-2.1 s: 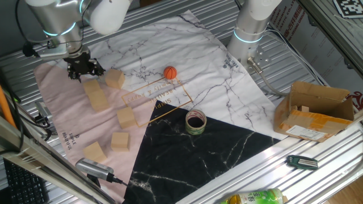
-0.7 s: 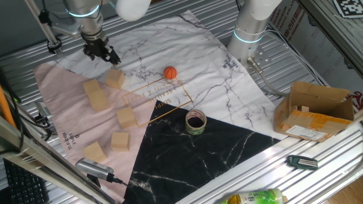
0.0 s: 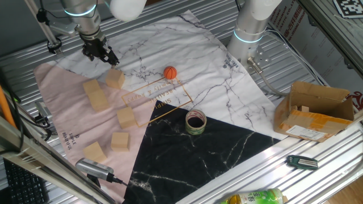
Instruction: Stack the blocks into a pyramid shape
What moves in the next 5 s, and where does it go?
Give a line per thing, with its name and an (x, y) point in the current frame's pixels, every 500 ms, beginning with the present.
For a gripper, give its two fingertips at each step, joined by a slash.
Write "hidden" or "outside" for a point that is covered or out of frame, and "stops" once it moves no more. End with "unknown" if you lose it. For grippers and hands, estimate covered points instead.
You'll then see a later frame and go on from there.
gripper: (114, 68)/(94, 61) (114, 68)/(94, 61) (113, 68)/(96, 63) (112, 68)/(96, 63) (112, 68)/(97, 63) (112, 68)/(97, 63) (116, 70)/(100, 64) (119, 73)/(103, 67) (121, 76)/(101, 69) stops

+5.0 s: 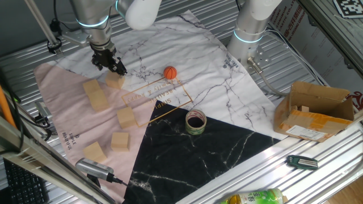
gripper: (122, 78)/(102, 70) (121, 78)/(105, 72) (121, 79)/(105, 73) (121, 80)/(106, 74) (121, 81)/(106, 75) (121, 81)/(106, 76) (122, 82)/(106, 76) (122, 82)/(106, 77) stops

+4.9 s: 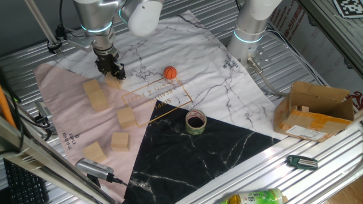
wooden cube block: (114, 79) (115, 79) (114, 79) (114, 78) (111, 77) (105, 79) (99, 87) (95, 99) (95, 107) (94, 112) (94, 113)
gripper: (120, 82)/(109, 78) (120, 82)/(109, 78) (121, 81)/(109, 77) (121, 80)/(109, 75) (116, 80)/(104, 76) (111, 81)/(99, 76) (107, 88)/(93, 84) (104, 99)/(89, 98) (103, 109)/(87, 110) stops

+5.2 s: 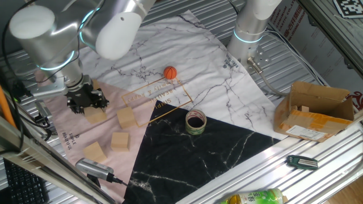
gripper: (103, 110)/(88, 114) (103, 110)/(87, 114) (103, 110)/(88, 114) (103, 110)/(87, 114) (103, 110)/(88, 114) (103, 110)/(87, 114) (103, 110)/(87, 114) (102, 111)/(87, 114) (103, 110)/(87, 114) (103, 113)/(87, 117) (100, 121)/(85, 125)

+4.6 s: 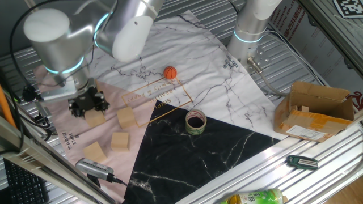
wooden cube block: (95, 117) (94, 121) (93, 122) (94, 118) (95, 117) (95, 117) (95, 118) (97, 118) (99, 117) (101, 116) (103, 114)
gripper: (103, 113)/(87, 117) (100, 120)/(85, 125) (101, 119)/(85, 123) (102, 113)/(87, 118) (102, 114)/(86, 118) (103, 113)/(87, 117) (103, 114)/(87, 117) (102, 114)/(86, 118) (106, 114)/(91, 119) (107, 112)/(92, 117) (110, 110)/(95, 115)

